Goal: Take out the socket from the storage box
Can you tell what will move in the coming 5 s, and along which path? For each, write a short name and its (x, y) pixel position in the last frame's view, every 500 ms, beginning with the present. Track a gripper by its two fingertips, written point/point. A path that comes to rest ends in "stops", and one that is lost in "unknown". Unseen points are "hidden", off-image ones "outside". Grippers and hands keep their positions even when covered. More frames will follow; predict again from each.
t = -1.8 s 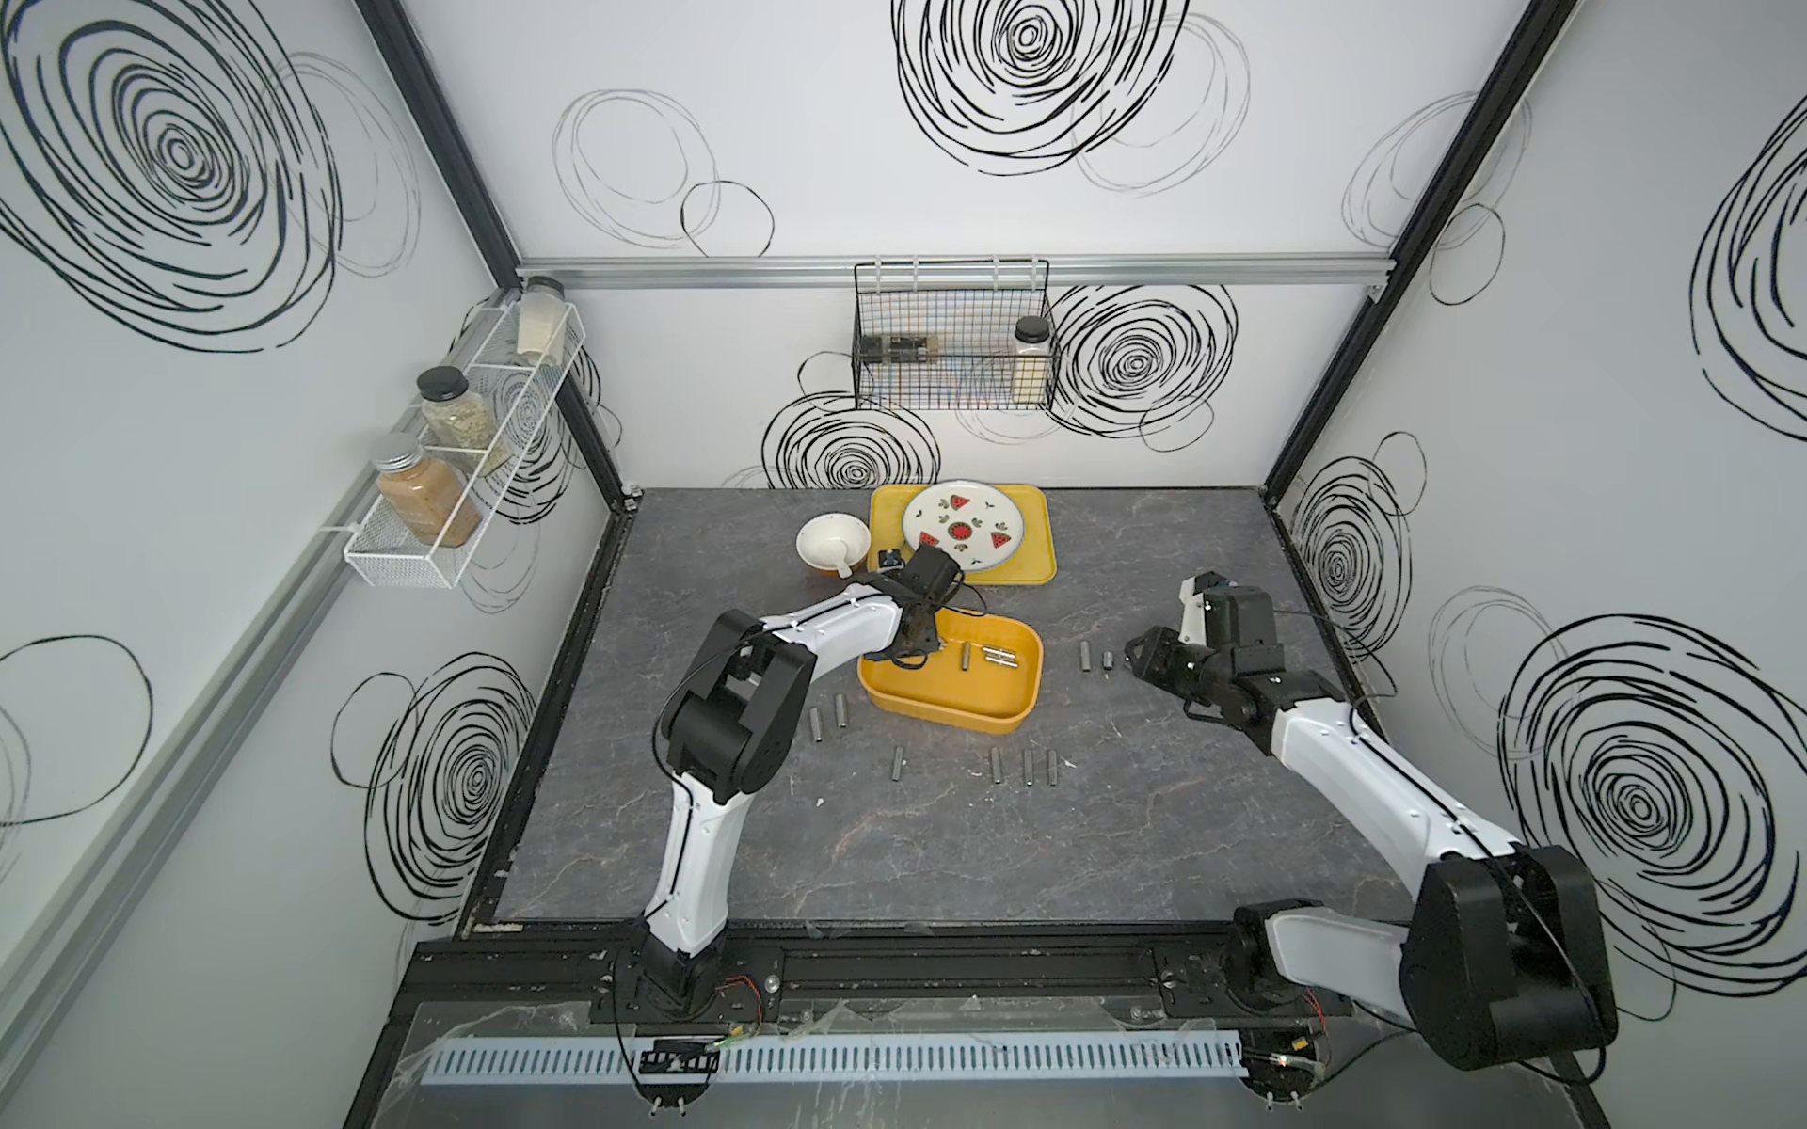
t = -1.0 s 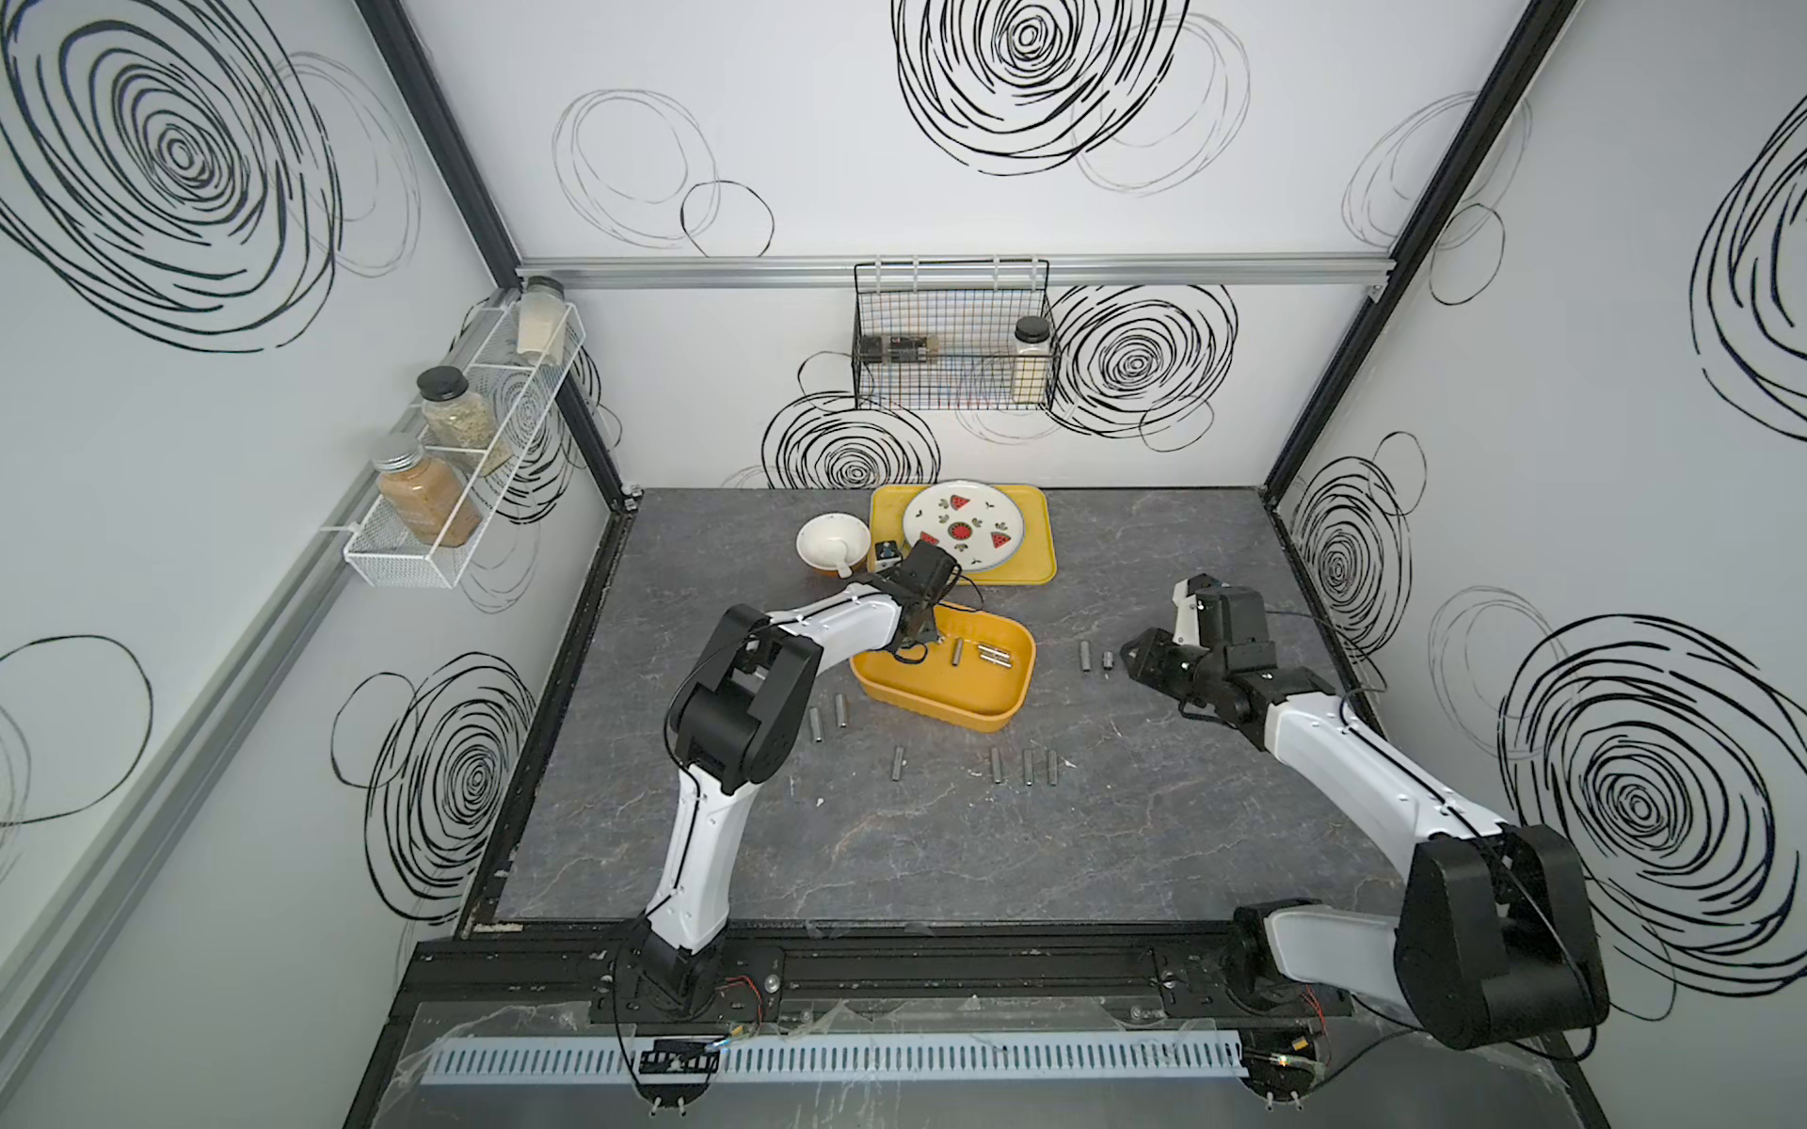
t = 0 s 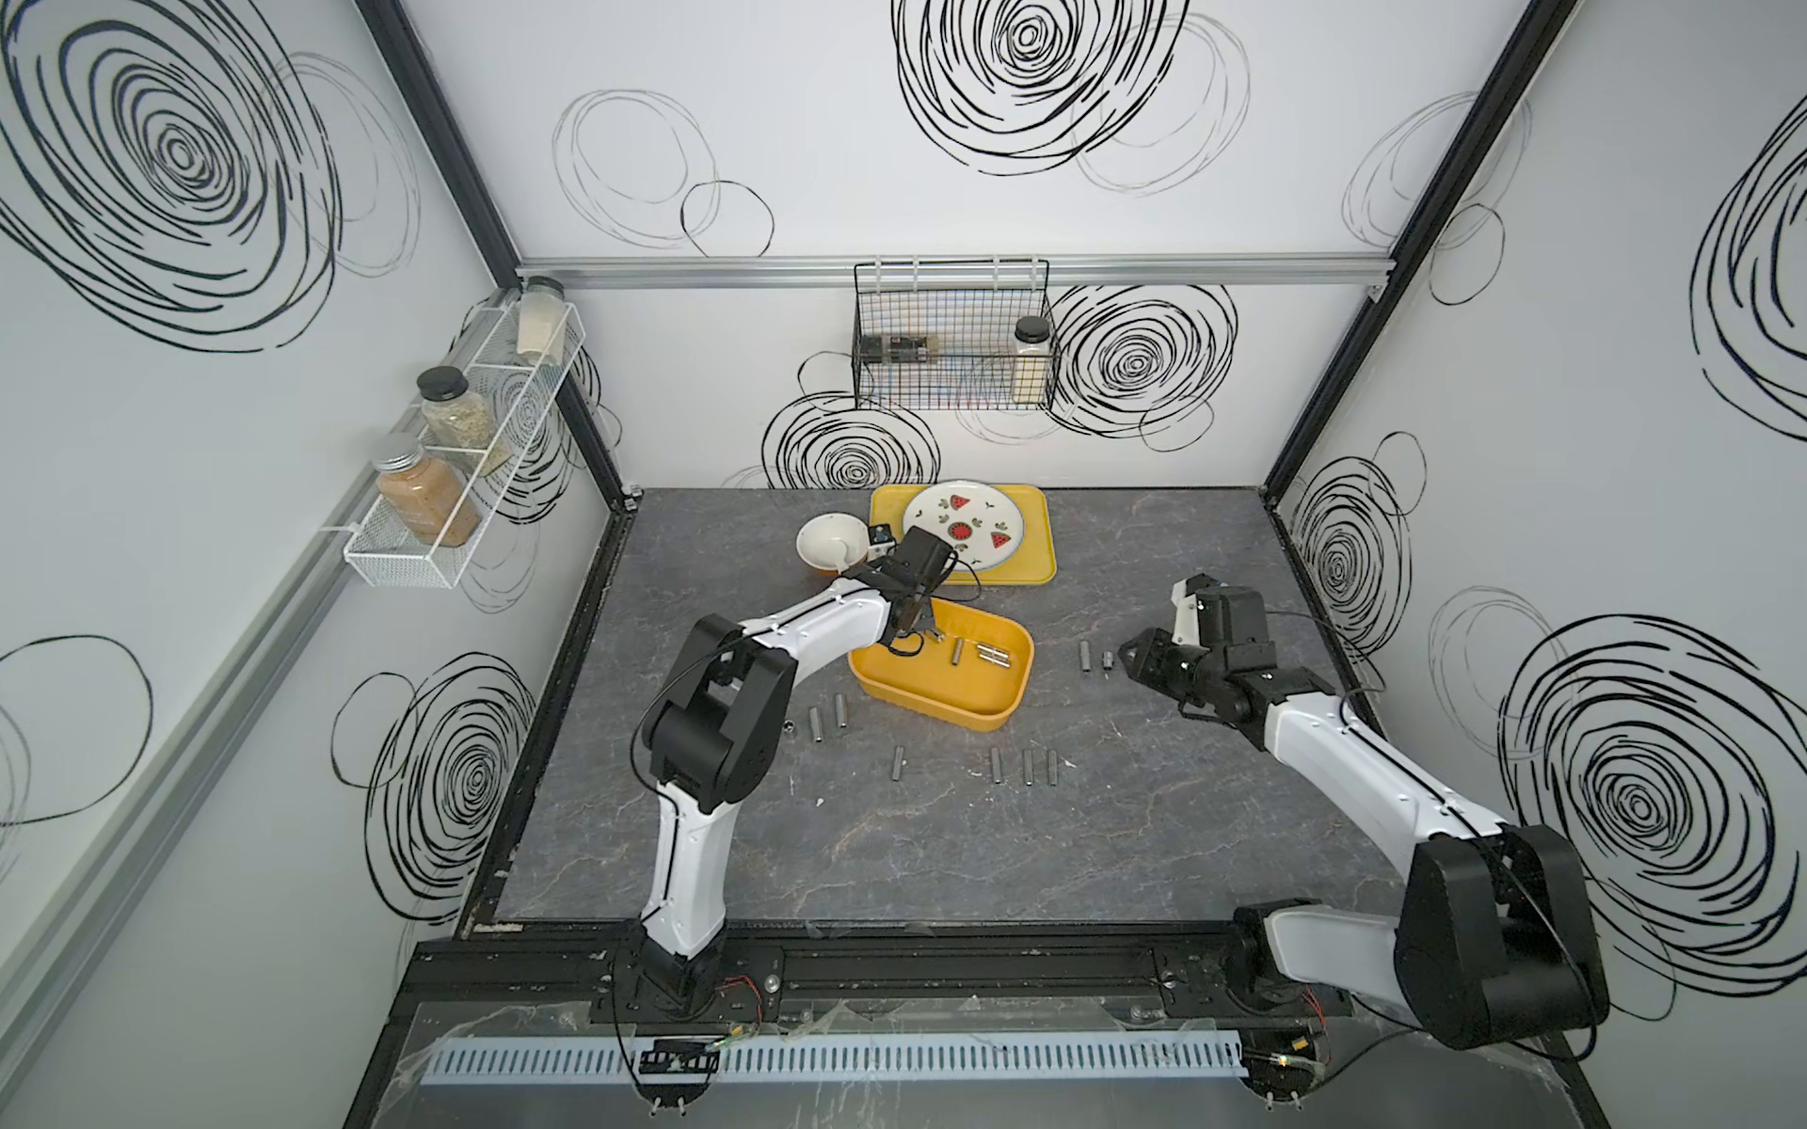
robot's left gripper: (889, 611)/(900, 609) (789, 664)/(802, 659) (746, 739)/(758, 733) (753, 746)/(766, 739) (753, 743)/(773, 734) (763, 662)/(798, 647) (757, 680)/(796, 670) stops
robot's right gripper: (1118, 651)/(1135, 660) (1116, 650)/(1133, 658) (1115, 651)/(1133, 660) (1114, 653)/(1131, 662) (1115, 653)/(1133, 661) (1038, 629)/(1057, 630) (938, 642)/(957, 638) (929, 633)/(951, 624) (926, 637)/(941, 630) (932, 641)/(942, 636) (1004, 569)/(1017, 567)

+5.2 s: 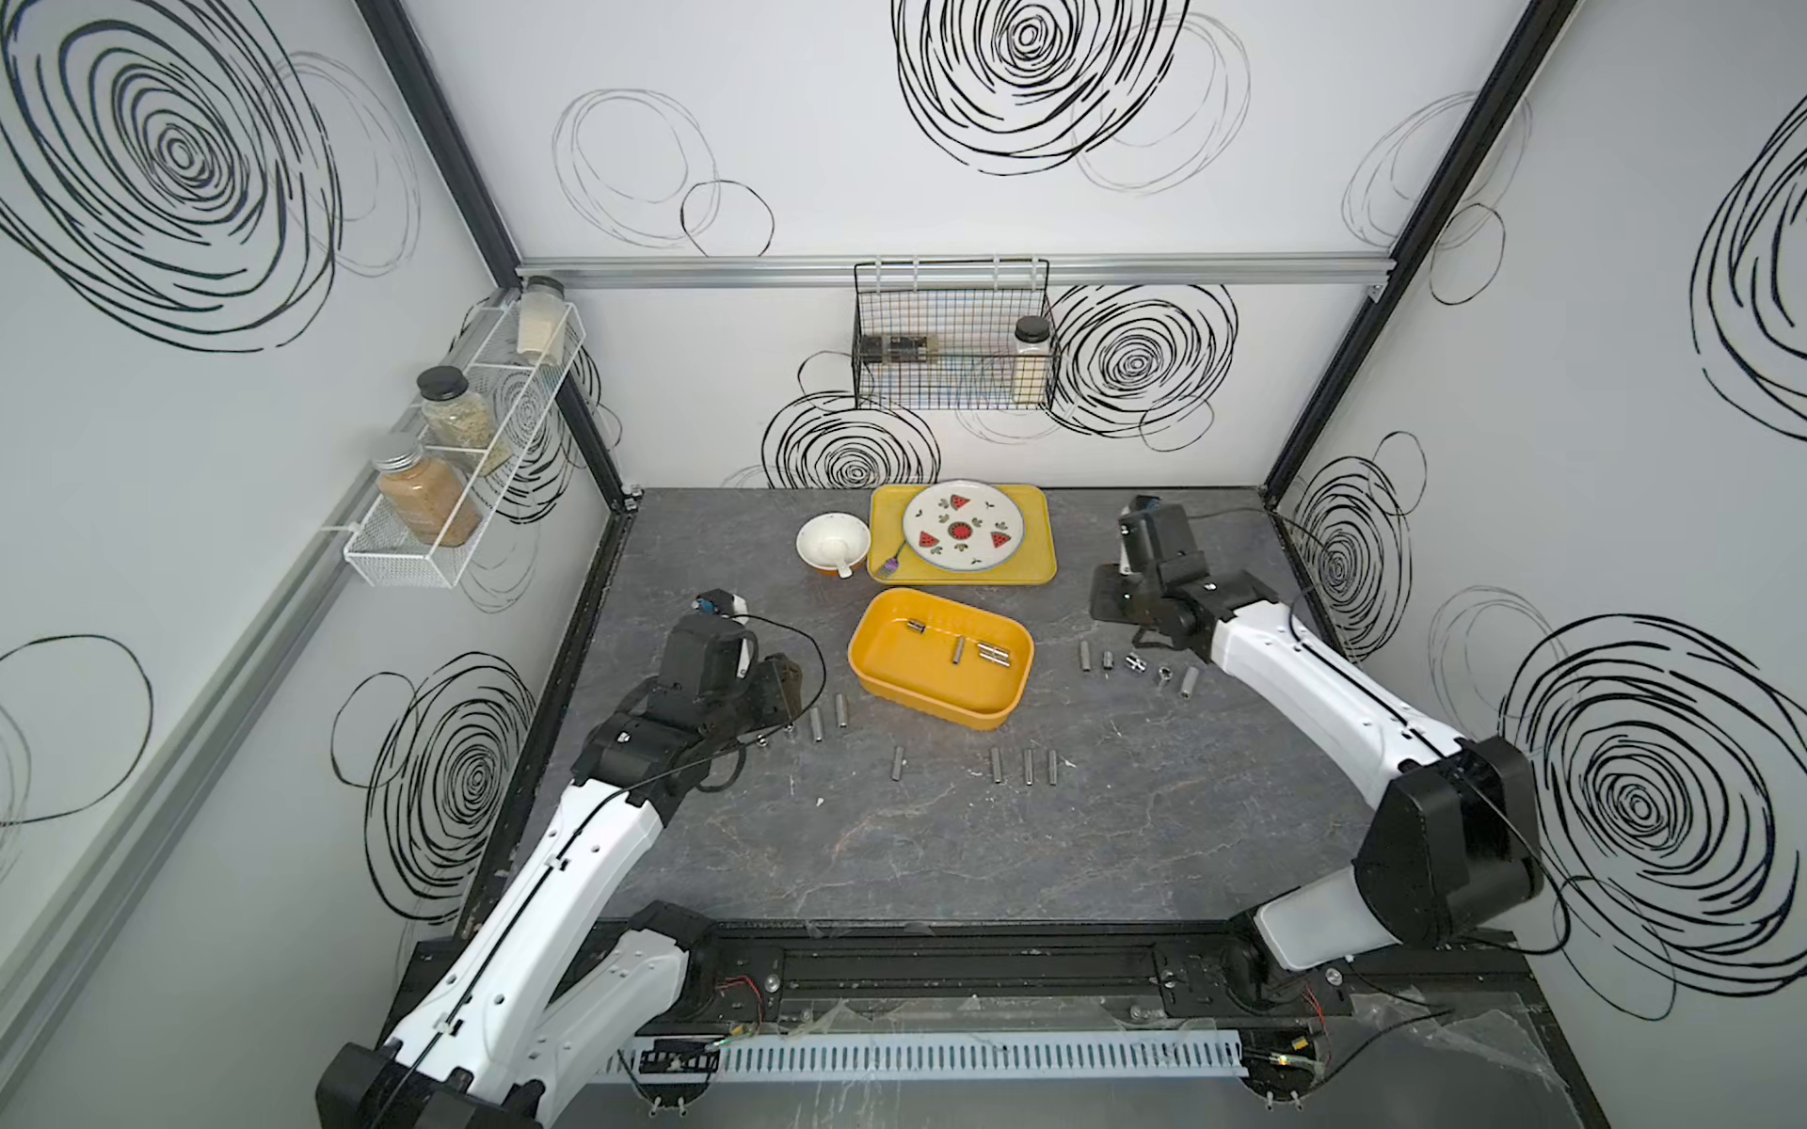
robot's left gripper: (762, 684)/(800, 673) (767, 684)/(805, 675) (769, 684)/(808, 674) (769, 684)/(808, 675) (769, 684)/(808, 675) (771, 685)/(809, 676) (865, 647)/(906, 644) (885, 636)/(924, 637) (898, 629)/(933, 635) (905, 622)/(932, 627) (918, 624)/(935, 627)
robot's right gripper: (1100, 589)/(1113, 591) (1209, 674)/(1223, 682) (1210, 703)/(1228, 713) (1205, 698)/(1227, 711) (1202, 698)/(1224, 711) (1204, 683)/(1226, 697) (1178, 661)/(1199, 673) (1156, 666)/(1176, 677) (1139, 671)/(1158, 682) stops

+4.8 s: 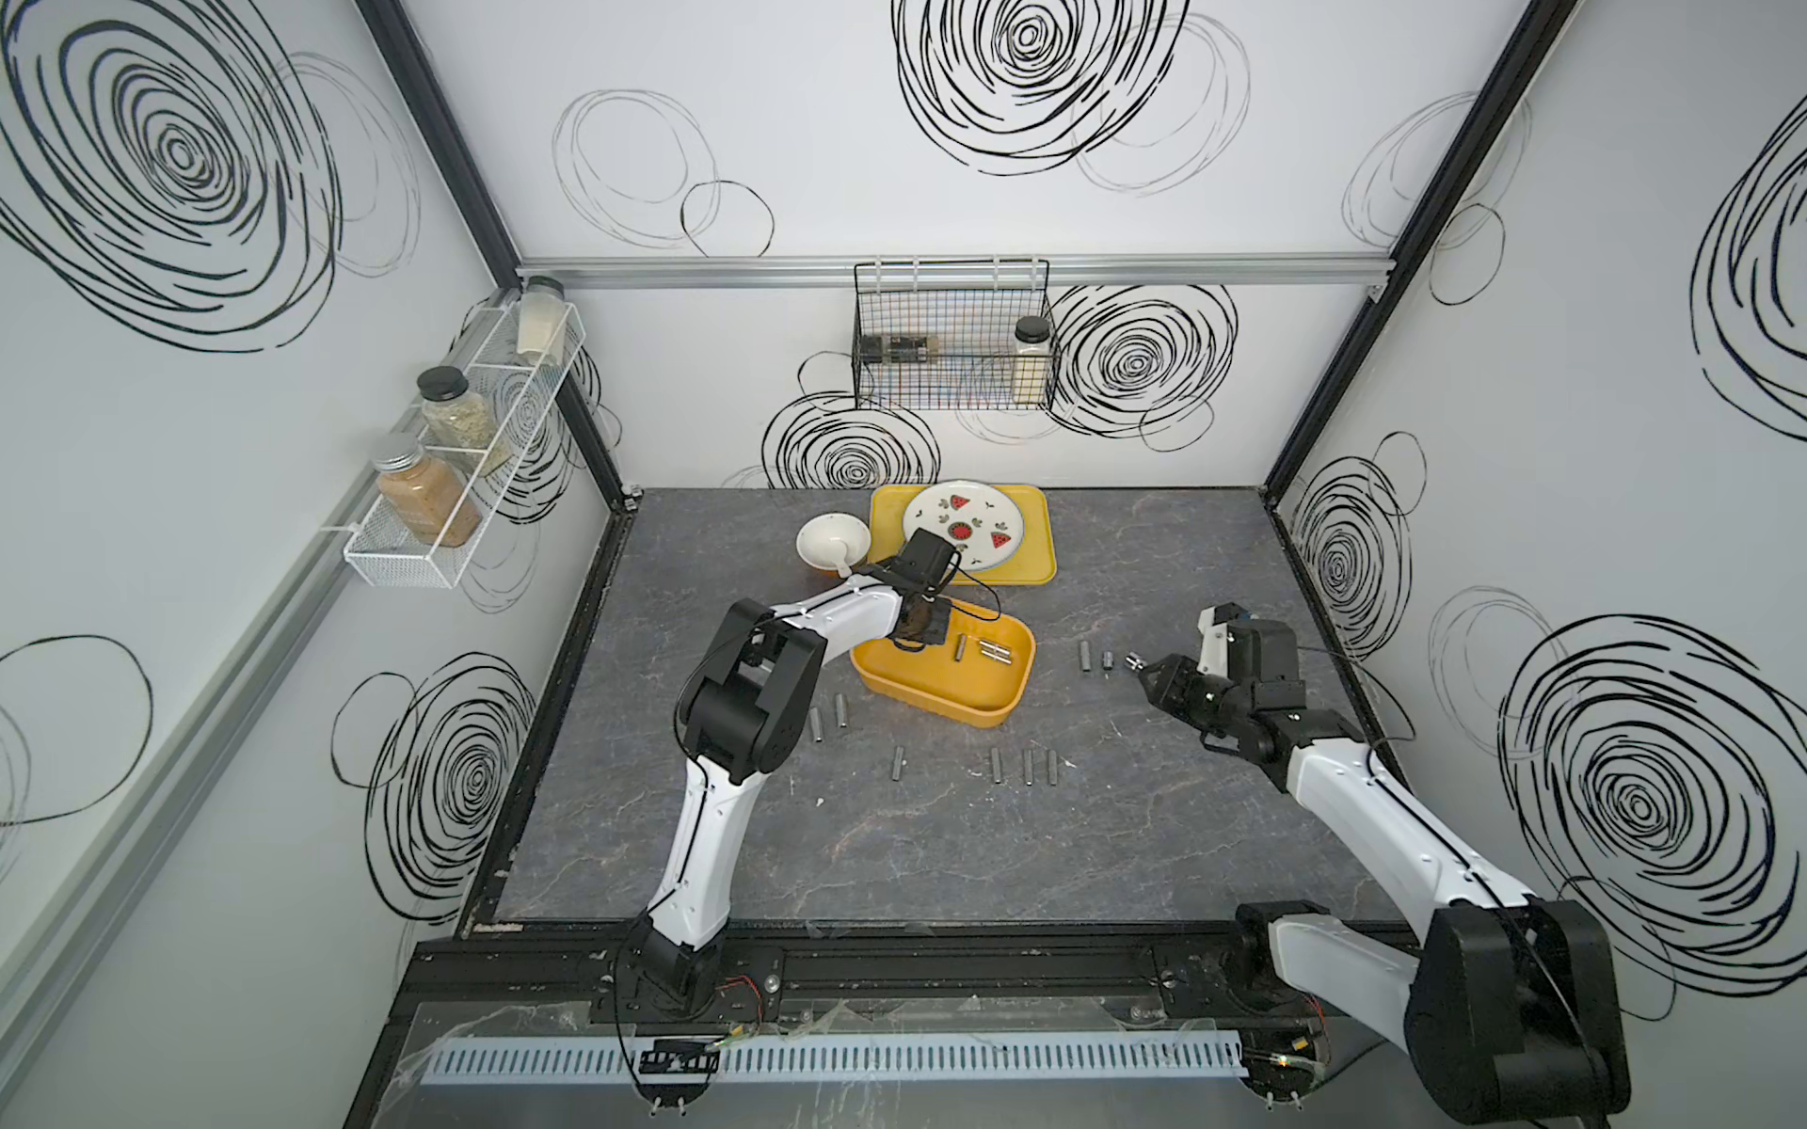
robot's left gripper: (917, 622)/(934, 625) (918, 614)/(936, 615) (755, 677)/(774, 668) (722, 741)/(740, 729) (726, 753)/(747, 738) (730, 755)/(753, 739) (730, 754)/(755, 737) (728, 721)/(755, 701) (741, 670)/(773, 656) (758, 681)/(790, 671) (759, 679)/(790, 668)
robot's right gripper: (1138, 674)/(1156, 684) (1137, 675)/(1156, 685) (1134, 674)/(1152, 684) (1131, 674)/(1149, 684) (1130, 675)/(1148, 684) (1129, 676)/(1147, 686) (1129, 676)/(1147, 686) (1127, 677)/(1145, 686) (1025, 641)/(1041, 641) (987, 656)/(1002, 653) (986, 656)/(1000, 652)

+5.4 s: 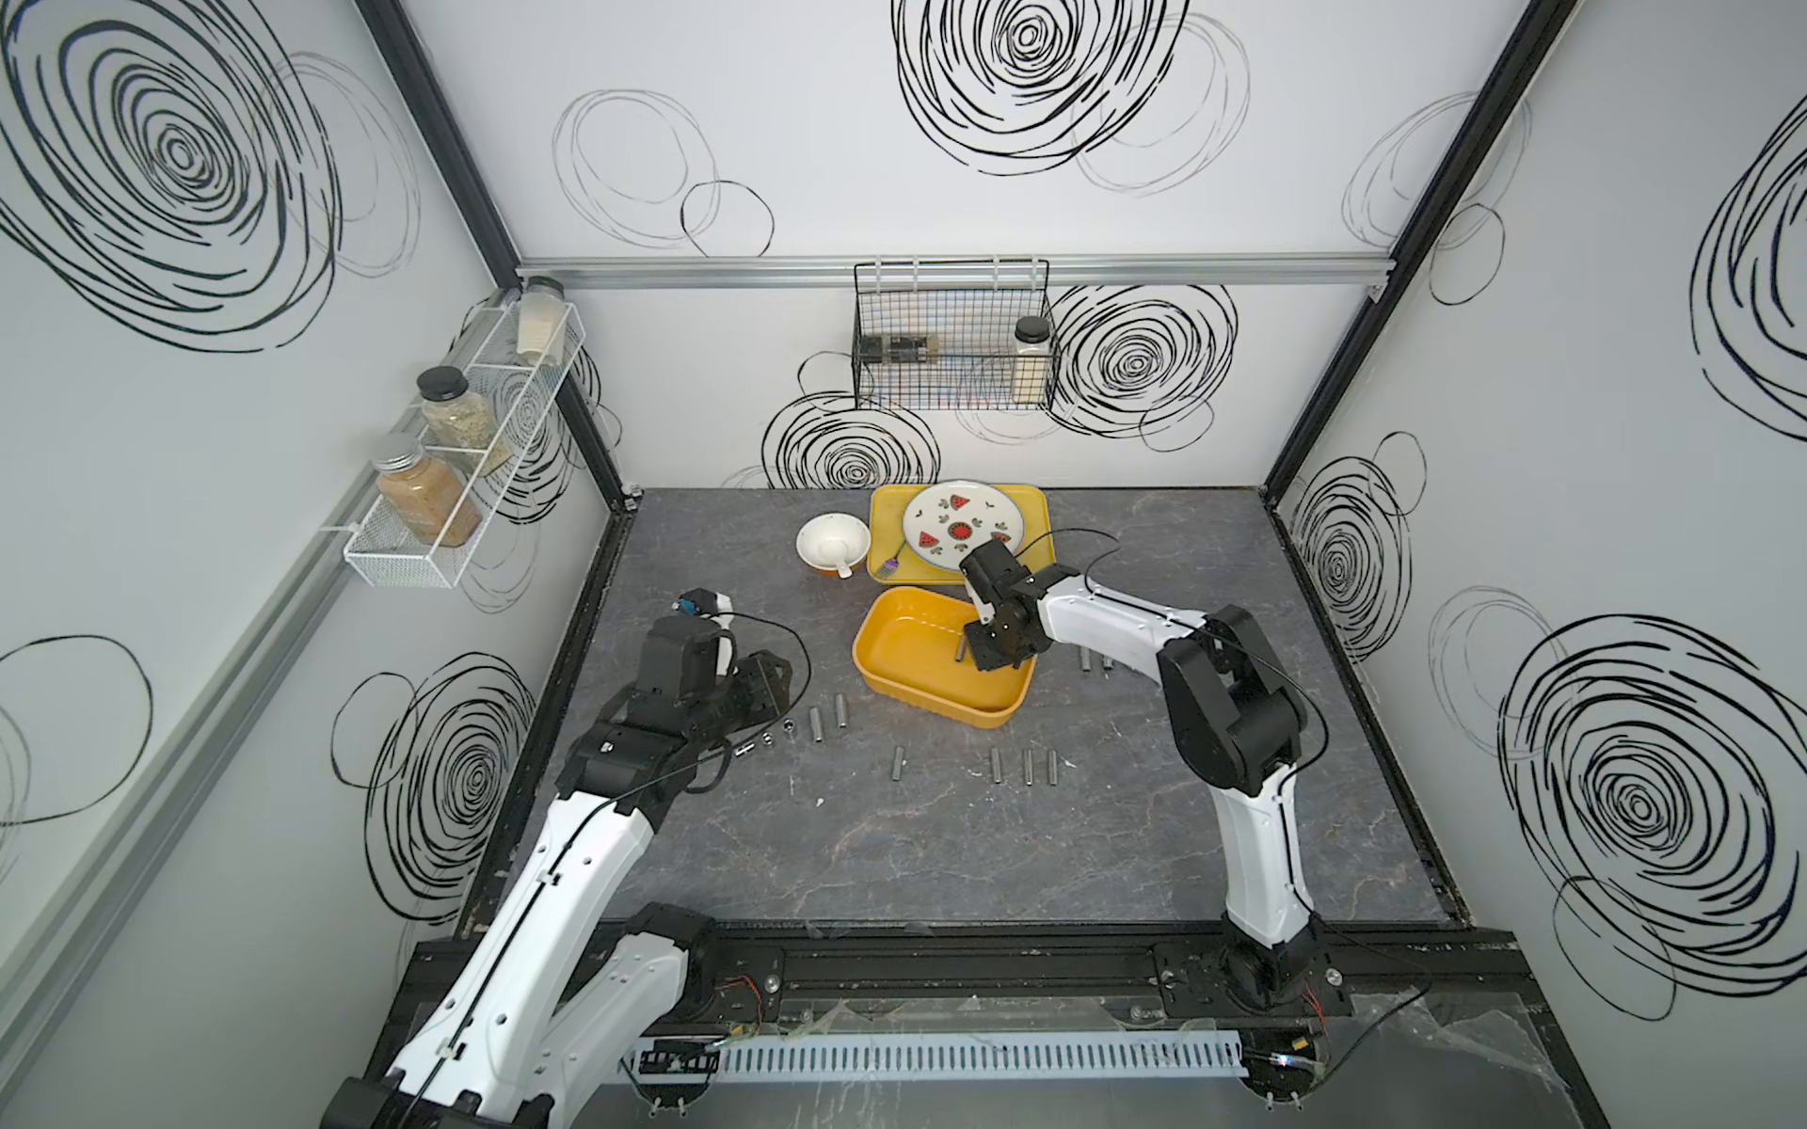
robot's left gripper: (759, 679)/(790, 668) (758, 680)/(788, 669) (757, 679)/(788, 668) (754, 678)/(785, 667) (754, 678)/(785, 667) (754, 679)/(785, 667) (753, 679)/(784, 667) (753, 679)/(784, 667) (754, 679)/(784, 668) (760, 682)/(790, 671) (902, 651)/(936, 647)
robot's right gripper: (984, 657)/(997, 653) (972, 667)/(982, 664) (970, 660)/(976, 659) (978, 636)/(986, 635) (1059, 718)/(1066, 717) (1073, 760)/(1081, 760) (1069, 761)/(1077, 762) (1064, 762)/(1076, 763) (1063, 761)/(1080, 762) (1062, 720)/(1081, 721) (1108, 698)/(1129, 700)

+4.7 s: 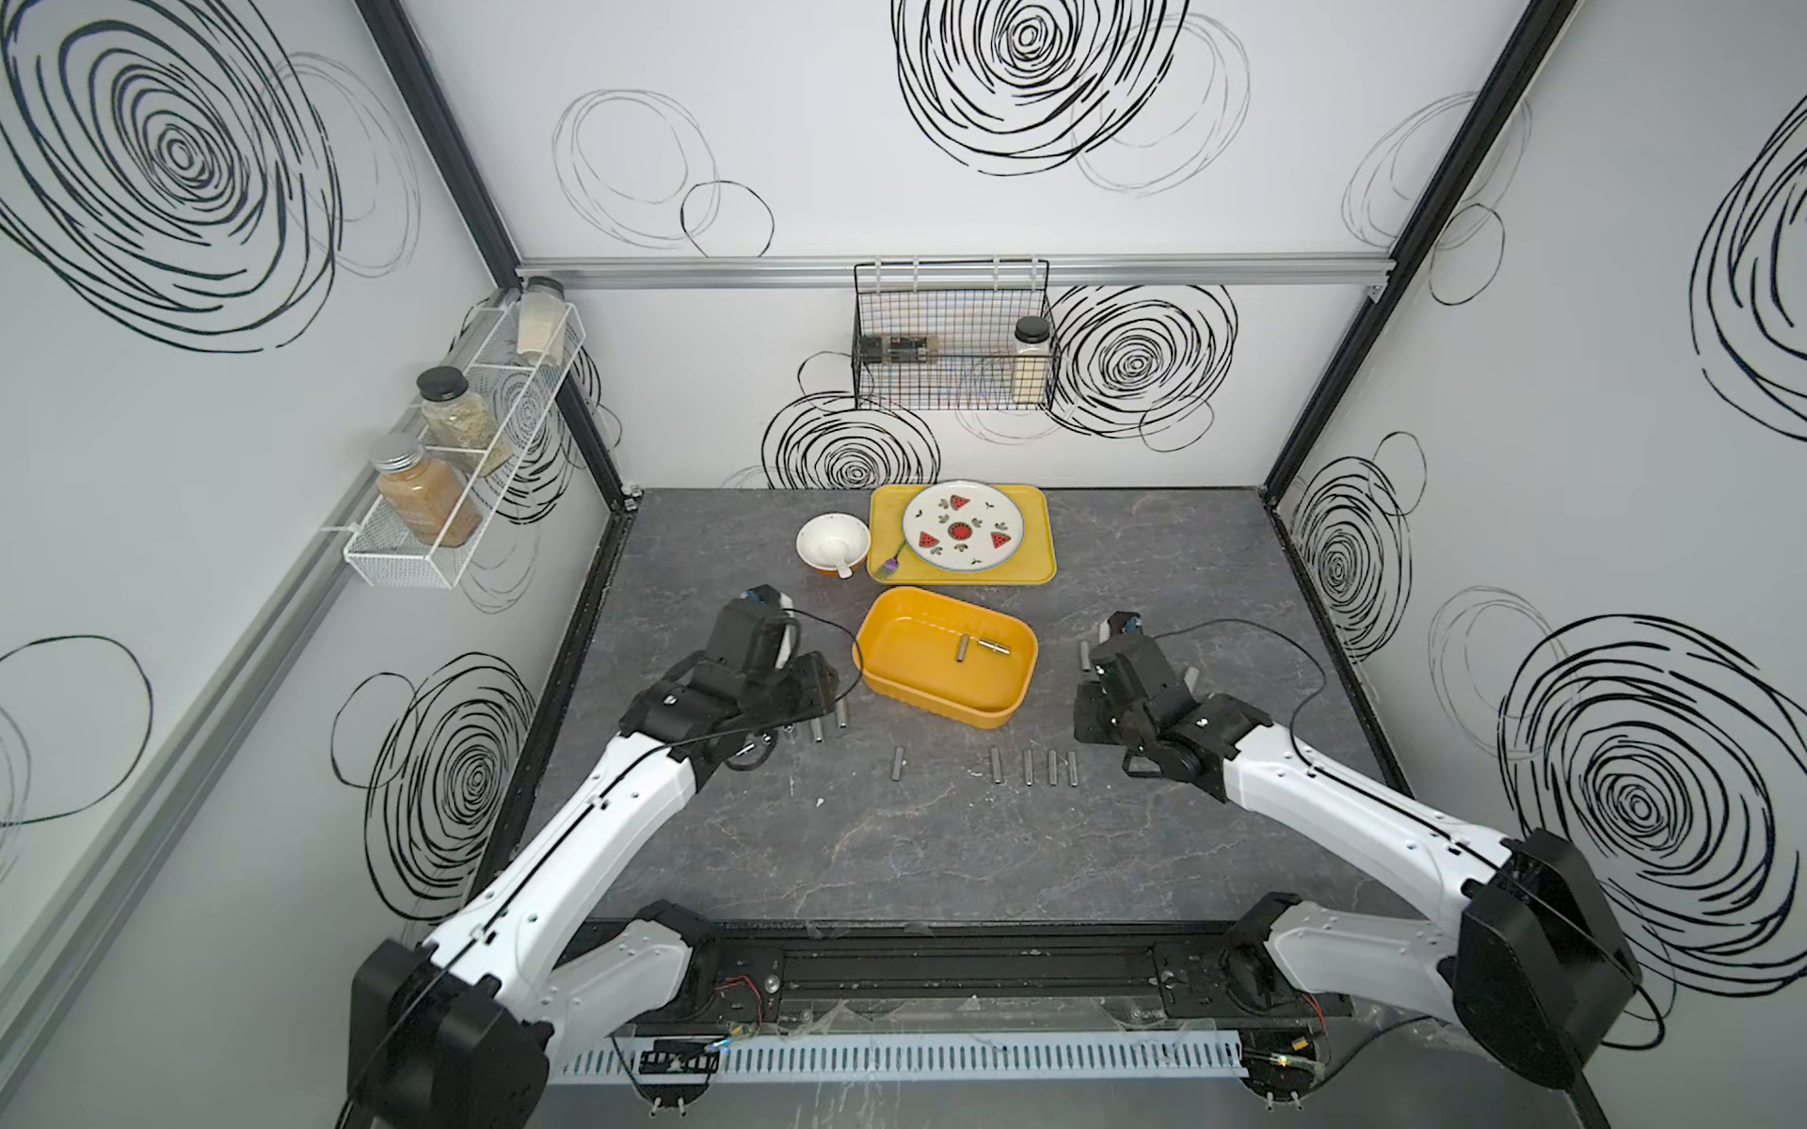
robot's left gripper: (804, 686)/(837, 678) (929, 645)/(961, 641) (963, 640)/(994, 635) (974, 653)/(1004, 649) (980, 653)/(1010, 649) (978, 642)/(1009, 636) (981, 639)/(1012, 633) (978, 641)/(998, 638) (975, 651)/(986, 650) (976, 635)/(989, 635) (908, 630)/(921, 629)

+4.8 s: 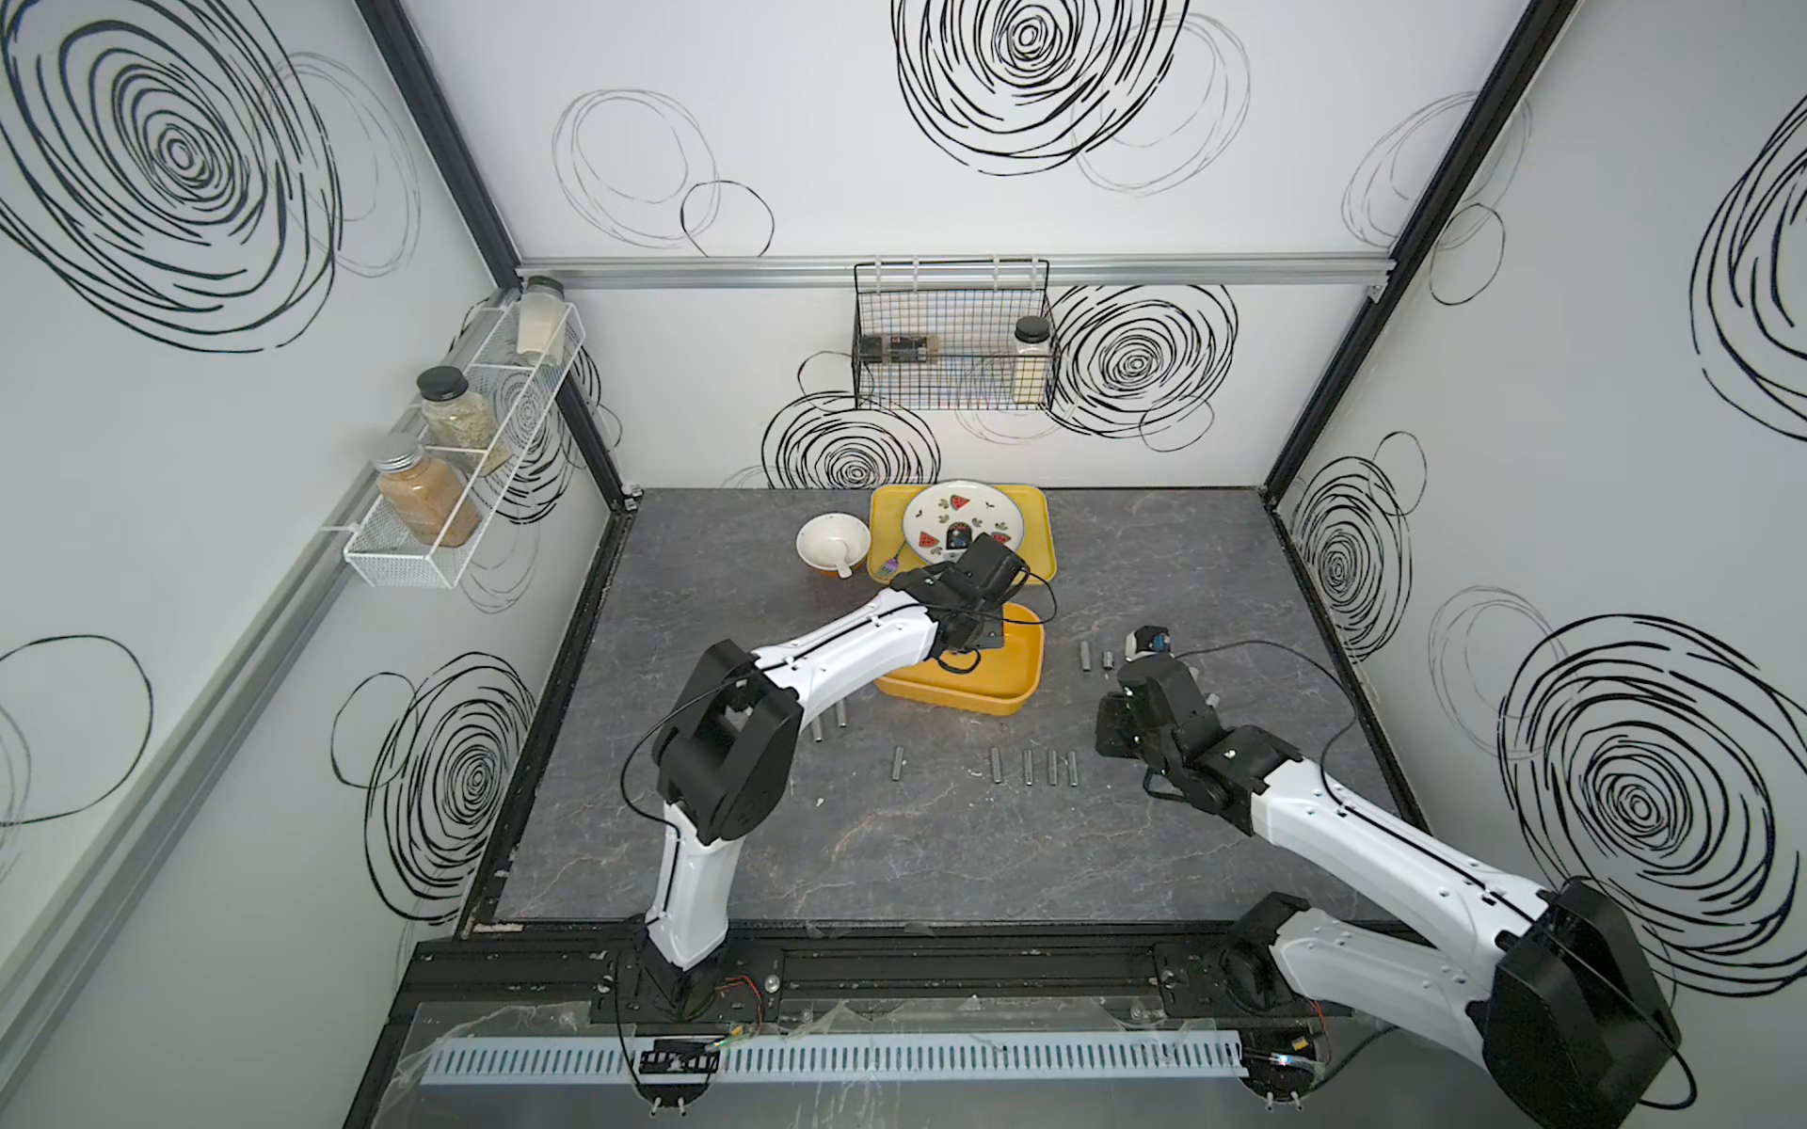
robot's left gripper: (964, 622)/(977, 622) (826, 653)/(839, 650) (733, 723)/(745, 716) (710, 772)/(722, 763) (712, 778)/(728, 766) (712, 774)/(735, 755) (714, 752)/(738, 732) (714, 745)/(739, 725) (714, 716)/(740, 697) (715, 686)/(744, 670) (735, 681)/(764, 669)
robot's right gripper: (1100, 708)/(1120, 710) (1096, 710)/(1115, 711) (1086, 711)/(1105, 713) (1078, 713)/(1097, 714) (1077, 714)/(1095, 715) (1077, 714)/(1096, 715) (1080, 713)/(1098, 714) (1080, 712)/(1099, 713) (1082, 708)/(1101, 709) (1044, 668)/(1062, 669) (959, 639)/(978, 638)

